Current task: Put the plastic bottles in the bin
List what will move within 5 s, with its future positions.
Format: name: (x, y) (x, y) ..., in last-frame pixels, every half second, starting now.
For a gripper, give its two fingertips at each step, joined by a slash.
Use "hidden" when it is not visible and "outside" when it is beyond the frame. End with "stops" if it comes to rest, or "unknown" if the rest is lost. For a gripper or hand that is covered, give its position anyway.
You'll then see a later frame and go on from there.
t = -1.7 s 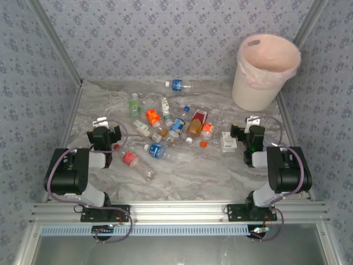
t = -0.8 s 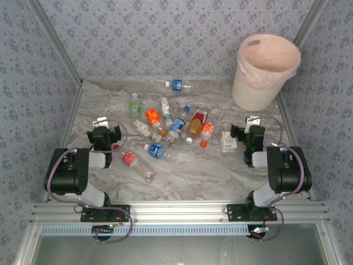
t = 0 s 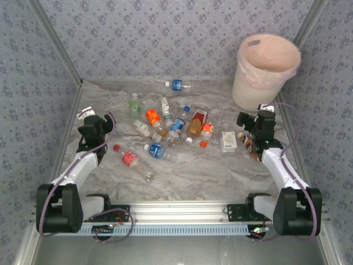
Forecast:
square clear bottle with white label: (229, 140) (229, 140) (229, 140) (229, 140) (228, 139) (223, 98) (244, 43) (263, 33) (263, 49) (258, 57) hidden
cream bin with pink liner: (264, 72) (264, 72) (264, 72) (264, 72) (264, 72) (264, 72) (264, 72) (264, 72) (264, 72) (260, 75) (254, 78)
robot's left gripper: (88, 124)/(106, 115) (94, 143)/(107, 128) (100, 152)/(112, 137) (101, 155)/(113, 139) (103, 155)/(115, 139) (109, 151)/(120, 135) (112, 147)/(122, 131) (111, 148)/(121, 132) stops
robot's right gripper: (244, 115)/(263, 121) (223, 132)/(242, 137) (220, 138)/(239, 140) (219, 140)/(238, 142) (222, 138)/(238, 139) (216, 105)/(233, 105) (233, 51)/(251, 52) (254, 39)/(272, 42) (257, 53)/(273, 56) (251, 64)/(267, 66) (240, 68)/(256, 70)

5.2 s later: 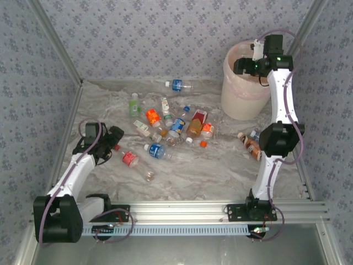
brown coffee bottle: (253, 147) (253, 147) (253, 147) (253, 147) (252, 147) (248, 146) (242, 143) (239, 140) (226, 125) (211, 107) (229, 72)
robot's right gripper: (236, 68)/(253, 70) (236, 68)/(255, 69) (249, 64)/(270, 68) (253, 111)/(270, 123) (245, 132)/(263, 141) (233, 142)/(251, 149) (229, 150)/(246, 155) (233, 145)/(244, 149) (224, 131)/(234, 133) (204, 122)/(213, 121) (216, 72)/(225, 70)

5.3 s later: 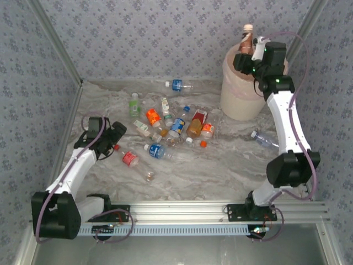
brown coffee bottle: (245, 49) (256, 59) hidden hidden hidden hidden hidden hidden hidden hidden hidden
robot's left gripper: (111, 145)/(122, 130) (109, 146)/(120, 131) (108, 148)/(119, 132) (108, 148)/(119, 132) (108, 148)/(119, 132) (107, 155)/(119, 139) (109, 156)/(120, 140) (110, 154)/(121, 138) (112, 152)/(123, 136) stops
robot's right gripper: (237, 58)/(247, 59) (252, 67)/(262, 69) (257, 76)/(269, 77) (258, 74)/(275, 75) (256, 64)/(274, 67) (248, 59)/(268, 66) (269, 82)/(284, 97) (270, 113)/(277, 132) (269, 128)/(268, 148) (271, 130)/(268, 148) (268, 139)/(264, 152)

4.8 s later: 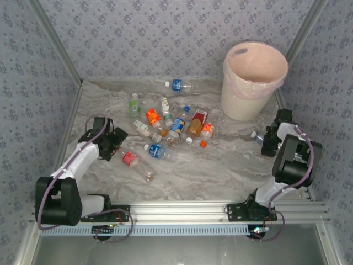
unlabelled bluish clear bottle: (269, 142) (268, 145) (273, 136) (275, 115) (275, 87) (266, 60) (274, 57) hidden hidden hidden hidden
robot's right gripper: (269, 136)/(265, 151) (267, 142)/(265, 152) (273, 129)/(274, 138) (268, 110)/(275, 116) (264, 86)/(273, 88) (256, 59)/(265, 62) (268, 54)/(277, 56) (263, 63)/(273, 63) (253, 74)/(266, 74) (251, 71)/(271, 72) (252, 63)/(275, 67)

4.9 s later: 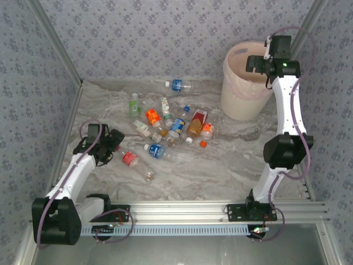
clear bottle with orange cap and label: (209, 128) (209, 128) (209, 128) (209, 128) (210, 128) (212, 129) (215, 130) (214, 123) (212, 111) (210, 99) (221, 74)
robot's left gripper: (110, 154)/(120, 137) (112, 155)/(122, 139) (111, 153)/(121, 137) (113, 146)/(124, 130) (114, 146)/(125, 130) (115, 147)/(125, 131) (116, 148)/(126, 132) stops
robot's right gripper: (253, 64)/(275, 66) (249, 58)/(270, 66) (208, 82)/(228, 86) (205, 112)/(222, 121) (205, 123)/(218, 130) (209, 127)/(221, 134) (210, 129)/(221, 135) (214, 130)/(222, 135) (208, 121)/(215, 124) (203, 102)/(210, 103) (209, 65)/(218, 65)

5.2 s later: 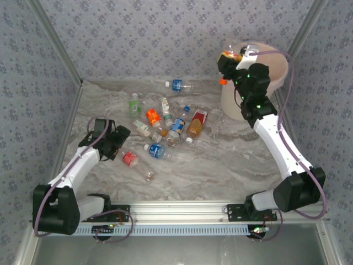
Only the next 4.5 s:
clear bottle with orange cap and label: (229, 60) (259, 50) (262, 57) (264, 63) hidden hidden hidden hidden hidden hidden
clear cola bottle with red cap and label: (136, 163) (136, 163) (136, 163) (136, 163) (136, 163) (136, 163) (139, 163) (140, 157) (143, 128) (145, 105)
robot's left gripper: (117, 150)/(127, 134) (117, 151)/(126, 134) (116, 151)/(126, 135) (116, 152)/(126, 136) (116, 153)/(125, 136) (115, 156)/(125, 140) (125, 162)/(136, 148) (128, 159)/(135, 150) (119, 133)/(126, 125) (145, 92)/(153, 88)
robot's right gripper: (223, 54)/(232, 54) (254, 43)/(263, 45) (259, 50)/(268, 52) (259, 59)/(270, 61) (260, 61)/(279, 63) (249, 56)/(272, 60) (224, 67)/(246, 69) (223, 79)/(245, 81) (210, 89)/(231, 86) (184, 100)/(199, 93)

